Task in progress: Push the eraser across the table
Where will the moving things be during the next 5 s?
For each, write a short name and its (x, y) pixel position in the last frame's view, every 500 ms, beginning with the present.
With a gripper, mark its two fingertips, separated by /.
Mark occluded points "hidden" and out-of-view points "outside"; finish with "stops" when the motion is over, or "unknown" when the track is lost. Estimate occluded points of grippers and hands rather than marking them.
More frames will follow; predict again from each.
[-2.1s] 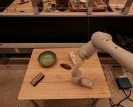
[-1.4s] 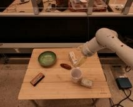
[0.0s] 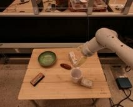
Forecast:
robot's right gripper: (76, 64)/(77, 50) (73, 63)/(73, 49) (40, 61)/(41, 47) (20, 63)/(21, 55) (21, 66)/(23, 58) (30, 75)/(31, 67) (31, 76)/(32, 68) (31, 73)/(31, 71) (30, 75)/(30, 73) (29, 77)/(30, 75) (31, 78)/(31, 76)

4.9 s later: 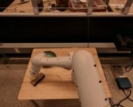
brown and black eraser: (38, 79) (39, 80) (43, 81) (47, 82) (51, 83) (53, 84) stops
robot's right gripper: (30, 78)/(31, 76) (32, 78)/(33, 76) (37, 78)/(37, 77) (41, 79)/(42, 78) (45, 81)/(45, 79) (47, 81)/(48, 79) (49, 82)/(50, 80) (45, 82)/(46, 80) (39, 84)/(40, 82) (40, 85)/(40, 83) (42, 85)/(42, 83)

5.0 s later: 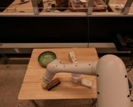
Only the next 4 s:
brown and black eraser: (53, 84) (55, 84) (58, 84) (62, 84) (66, 84) (69, 84) (73, 84) (76, 84) (77, 83)
translucent plastic cup: (76, 76) (76, 76) (76, 76) (76, 76) (76, 75) (78, 75) (80, 74) (82, 72) (84, 71)
white rectangular sponge: (87, 83) (87, 83) (87, 83) (87, 83) (87, 83) (87, 83) (87, 83) (89, 83) (89, 83)
robot's right gripper: (42, 85)/(42, 83) (45, 84)/(46, 82) (48, 84)/(48, 82) (51, 84)/(52, 82) (56, 85)/(57, 83) (59, 85)/(59, 83) (63, 85)/(63, 83) (66, 84)/(67, 82) (69, 84)/(70, 82)

